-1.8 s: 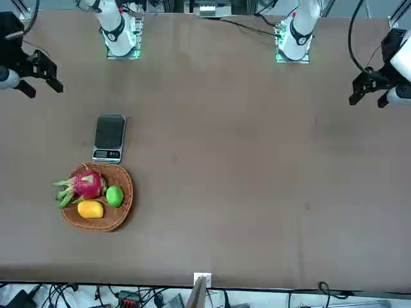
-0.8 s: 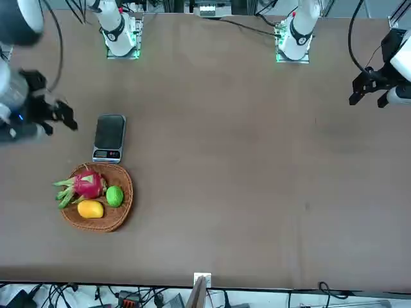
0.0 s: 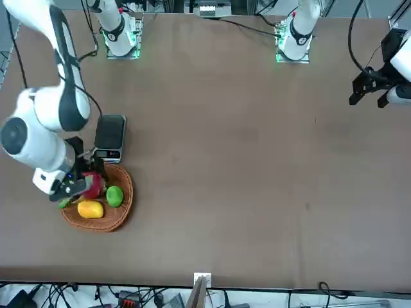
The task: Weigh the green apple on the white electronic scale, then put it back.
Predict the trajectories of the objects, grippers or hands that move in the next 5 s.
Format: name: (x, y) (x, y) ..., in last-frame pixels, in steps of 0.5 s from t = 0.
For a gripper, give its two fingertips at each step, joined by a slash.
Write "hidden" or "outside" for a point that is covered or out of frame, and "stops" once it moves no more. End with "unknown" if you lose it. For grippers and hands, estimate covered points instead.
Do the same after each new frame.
green apple: (115, 196) (115, 196) (115, 196) (115, 196) (115, 196) (115, 196) (110, 190) (103, 168) (102, 142) (105, 132) (107, 131)
left gripper: (89, 184)/(107, 180) (100, 190)/(117, 185) (104, 193)/(120, 189) (108, 196)/(123, 193) (109, 198)/(123, 195) (109, 199)/(122, 196) (104, 192)/(118, 188) (97, 168)/(110, 165) (95, 143)/(109, 140) (99, 133)/(112, 130) (101, 133)/(114, 130)

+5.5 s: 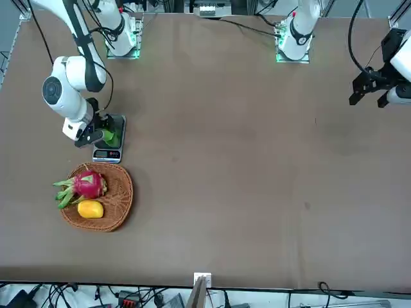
left gripper: (101, 134)/(114, 131) (96, 133)/(111, 130) (79, 124)/(98, 121) (62, 114)/(84, 112) (47, 103)/(71, 101) (43, 100)/(69, 98) (62, 116)/(84, 113) (82, 124)/(101, 122) (90, 128)/(107, 125) (95, 130)/(111, 127) (99, 132)/(114, 129)

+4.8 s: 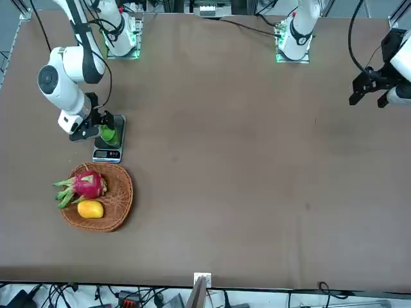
green apple: (107, 130) (107, 130) (107, 132) (104, 138) (103, 156) (109, 182) (114, 194) stops
left gripper: (98, 132)/(113, 128) (100, 132)/(115, 129) (101, 133)/(114, 130) (98, 140)/(111, 137) (96, 156)/(110, 153) (103, 182)/(117, 179) (108, 195)/(122, 193) (110, 198)/(124, 195) (109, 199)/(124, 196) (95, 191)/(112, 189) (68, 149)/(91, 144)

